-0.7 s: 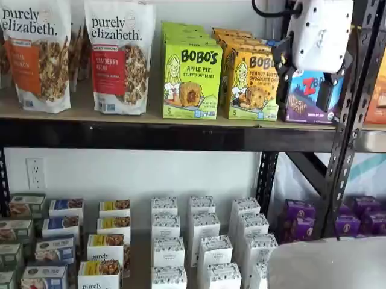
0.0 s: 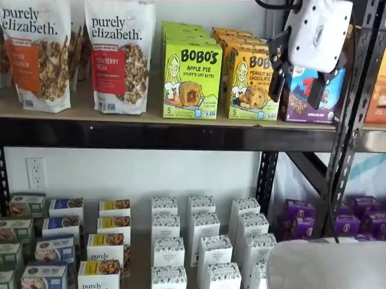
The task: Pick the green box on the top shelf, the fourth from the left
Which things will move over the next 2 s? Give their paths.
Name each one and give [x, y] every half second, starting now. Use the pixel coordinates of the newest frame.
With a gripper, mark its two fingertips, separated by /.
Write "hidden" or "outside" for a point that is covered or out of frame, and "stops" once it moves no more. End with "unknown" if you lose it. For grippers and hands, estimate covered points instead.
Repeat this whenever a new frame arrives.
white gripper with black fingers: [274, 101]/[315, 108] [259, 94]/[298, 101] [238, 83]/[278, 92] [227, 75]/[266, 82] [216, 67]/[253, 74]

